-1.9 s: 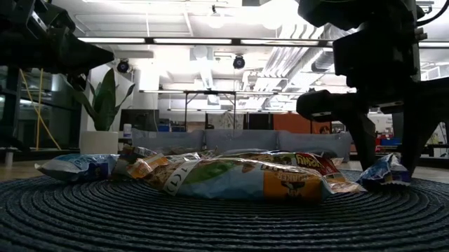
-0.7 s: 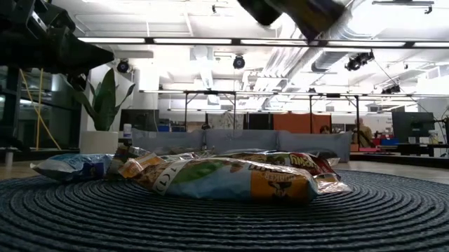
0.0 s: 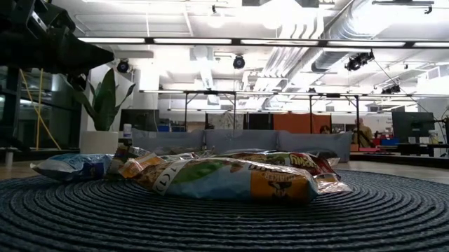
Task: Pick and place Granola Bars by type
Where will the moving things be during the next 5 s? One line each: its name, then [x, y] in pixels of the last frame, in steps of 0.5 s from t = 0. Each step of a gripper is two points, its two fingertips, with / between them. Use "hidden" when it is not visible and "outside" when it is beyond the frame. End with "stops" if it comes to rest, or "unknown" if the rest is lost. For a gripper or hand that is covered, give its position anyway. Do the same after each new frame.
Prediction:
dark blue granola bar: hidden [255, 11] [290, 50] [310, 96] [314, 123] [310, 139] [314, 153] stops
right gripper: outside [253, 11]/[258, 11] [289, 51]/[293, 51] [306, 99]/[309, 100] [306, 126]/[309, 127] [298, 137]/[301, 138] [297, 134]/[299, 135] [289, 106]/[292, 106] [280, 64]/[282, 63] [285, 31]/[287, 29] outside

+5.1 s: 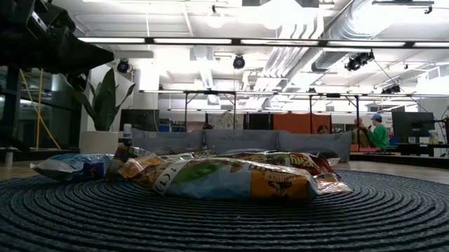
light blue and orange Quaker granola bar: [233, 179] [233, 179] [233, 179] [233, 179] [233, 179] [233, 179] [233, 179] [233, 179] [233, 179] [233, 179] [223, 180]
blue and white granola bar: [74, 167] [74, 167] [74, 167] [74, 167] [74, 167] [74, 167] [74, 167] [74, 167] [74, 167] [74, 167] [64, 167]
right gripper: outside outside outside outside [274, 85]/[285, 80] [274, 119]/[293, 118] [266, 138]/[284, 140] [265, 147]/[281, 151] [260, 147]/[275, 154] [252, 144]/[273, 153] [253, 158]/[282, 164]

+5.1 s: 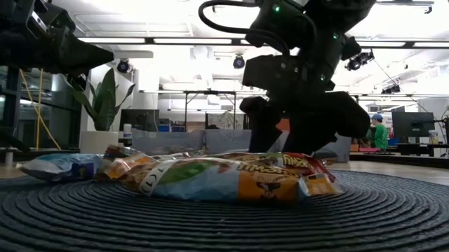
green granola bar: [258, 161] [259, 160] [261, 158] [262, 103] hidden hidden hidden hidden [231, 20] [229, 63] [242, 95]
light blue and orange Quaker granola bar: [221, 181] [216, 182] [211, 183] stops
right gripper: [254, 162]/[284, 167] [259, 161]/[279, 165] [264, 161]/[273, 164] [258, 107]/[265, 110] outside outside outside outside [229, 20]/[232, 21] [224, 63]/[228, 65] [238, 94]/[241, 95]

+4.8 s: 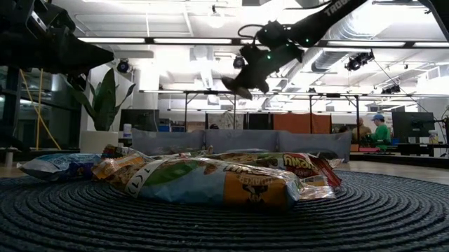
green granola bar: [236, 88] [250, 106] [253, 131] [249, 144] [246, 154] stops
right gripper: [232, 87]/[236, 88] [246, 104]/[250, 105] [249, 131]/[253, 132] [250, 136]/[254, 137] [248, 130]/[251, 132] [229, 84]/[232, 89] [217, 48]/[220, 55] [216, 30]/[218, 34] [218, 25]/[221, 27] [236, 76]/[242, 80] [243, 123]/[249, 128]

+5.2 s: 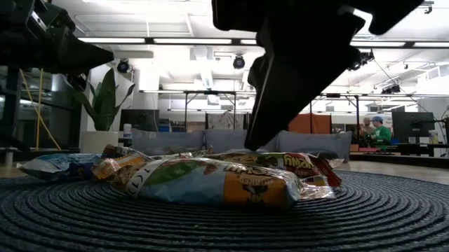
red Chewy granola bar: [262, 170] [263, 171] [264, 171] [269, 169] [257, 158] hidden hidden [161, 8] [170, 34] [165, 83] [170, 105]
right gripper: [246, 146]/[253, 150] [248, 155]/[256, 162] [256, 168]/[264, 179] [264, 171]/[271, 180] [250, 160]/[255, 169] outside outside [157, 6]/[161, 8] [167, 33]/[170, 36] [163, 80]/[165, 83] [167, 102]/[170, 105]

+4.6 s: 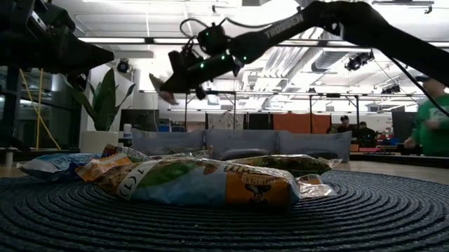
red Chewy granola bar: [163, 90] [171, 108] [177, 128] [177, 147] stops
right gripper: [161, 87]/[163, 90] [168, 105]/[171, 107] [174, 120]/[178, 123] [172, 117]/[179, 123] [163, 94]/[170, 101] [170, 54]/[175, 58] [177, 14]/[180, 15] outside outside outside [234, 84]/[239, 85]

